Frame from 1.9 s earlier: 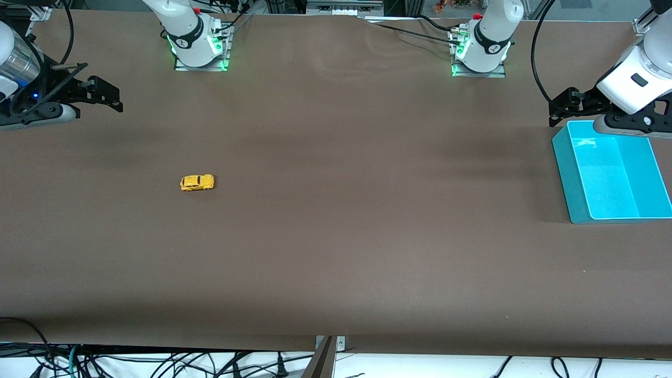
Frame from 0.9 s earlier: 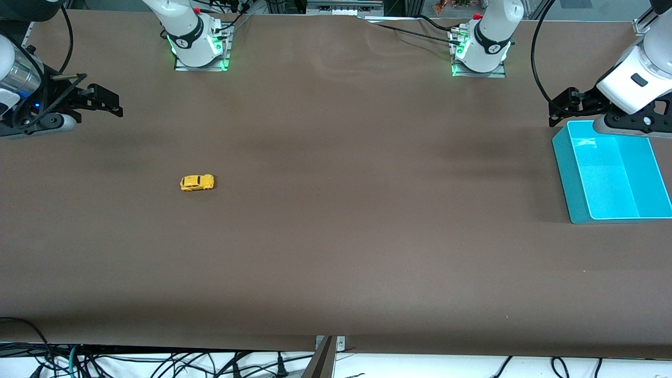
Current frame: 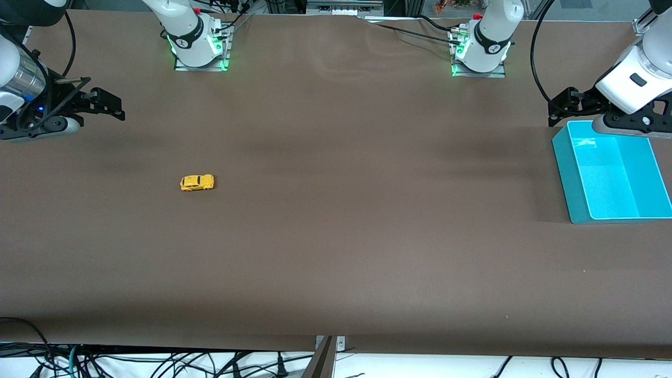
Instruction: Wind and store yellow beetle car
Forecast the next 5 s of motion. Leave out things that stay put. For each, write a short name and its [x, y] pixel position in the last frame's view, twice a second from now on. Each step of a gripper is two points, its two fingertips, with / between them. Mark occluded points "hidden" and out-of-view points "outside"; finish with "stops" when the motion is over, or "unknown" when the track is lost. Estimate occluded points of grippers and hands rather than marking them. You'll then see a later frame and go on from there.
robot's right gripper: [84, 122]/[121, 116] [86, 125]/[124, 119] [90, 127]/[127, 120] [102, 135]/[137, 130] [130, 147]/[161, 136] [170, 160]/[191, 138] [184, 182]/[190, 156] [197, 189]/[200, 164] [196, 195]/[197, 171] [196, 190]/[197, 178] [196, 190]/[197, 178]

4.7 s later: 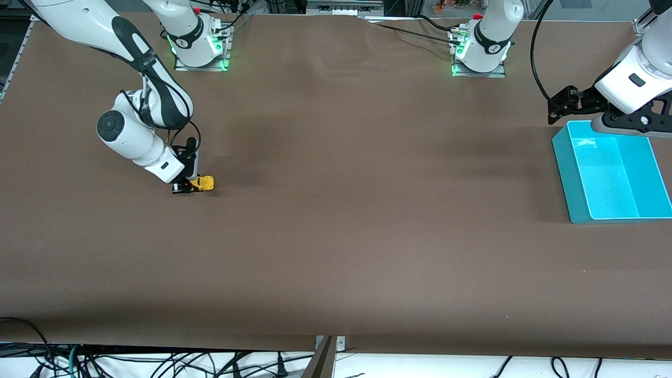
yellow beetle toy car: [197, 183] [191, 184] [162, 185] [135, 180] [144, 176] [176, 174] [288, 169] [413, 165] [500, 161] [528, 159] [540, 159]
robot's left gripper: [551, 120]/[593, 124] [551, 120]/[593, 124] [551, 119]/[594, 124] [550, 119]/[593, 124] [550, 119]/[593, 124] [550, 119]/[593, 124] [550, 119]/[593, 124] [548, 119]/[590, 124] [546, 115]/[588, 120] [542, 112]/[583, 122] [544, 107]/[578, 128]
robot's right gripper: [197, 190]/[197, 178] [192, 190]/[193, 178] [158, 191]/[160, 179] [127, 185]/[129, 174] [127, 184]/[129, 170] [121, 195]/[125, 169] [100, 200]/[108, 171] [62, 170]/[87, 140] [60, 148]/[97, 128] [77, 137]/[114, 126] [79, 135]/[116, 125]

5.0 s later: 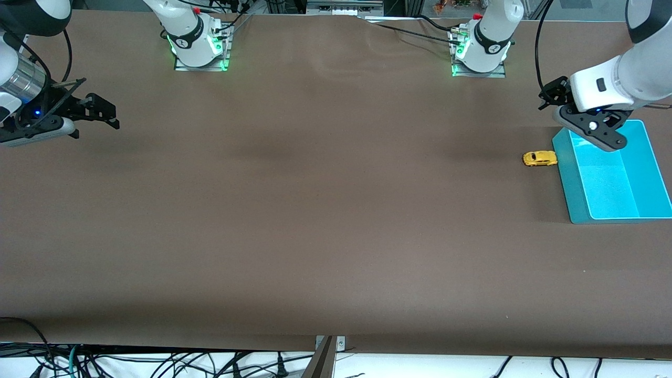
yellow beetle toy car: [541, 159] [541, 159] [541, 159] [541, 159] [541, 159] [541, 159] [541, 158] [540, 157] [543, 153] [586, 156] [607, 168]
robot's left gripper: [543, 107]/[577, 128] [546, 106]/[568, 134] [548, 123]/[558, 151] [538, 132]/[543, 159] [535, 142]/[539, 167] [537, 146]/[540, 171] [538, 154]/[540, 167] [541, 151]/[543, 164] [537, 147]/[536, 162] [603, 145]/[604, 161] [595, 166]/[595, 179]

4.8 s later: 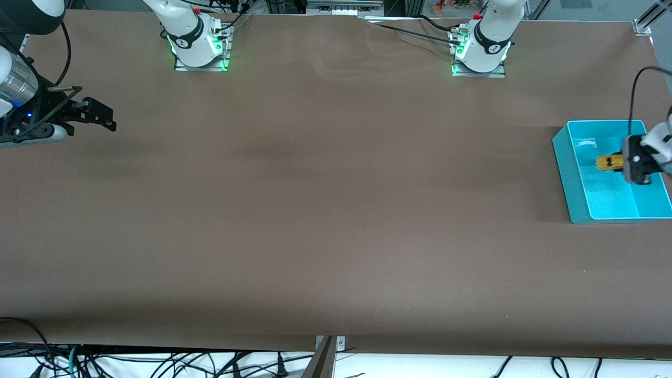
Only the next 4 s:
yellow beetle toy car: [612, 163] [597, 176] stops
robot's left gripper: [613, 156]/[614, 171] [593, 172]/[592, 186] [609, 164]/[608, 191] [623, 150]/[625, 182] [590, 138]/[605, 170] [560, 131]/[592, 151] [537, 143]/[577, 152] [551, 140]/[590, 143] [549, 136]/[588, 139]

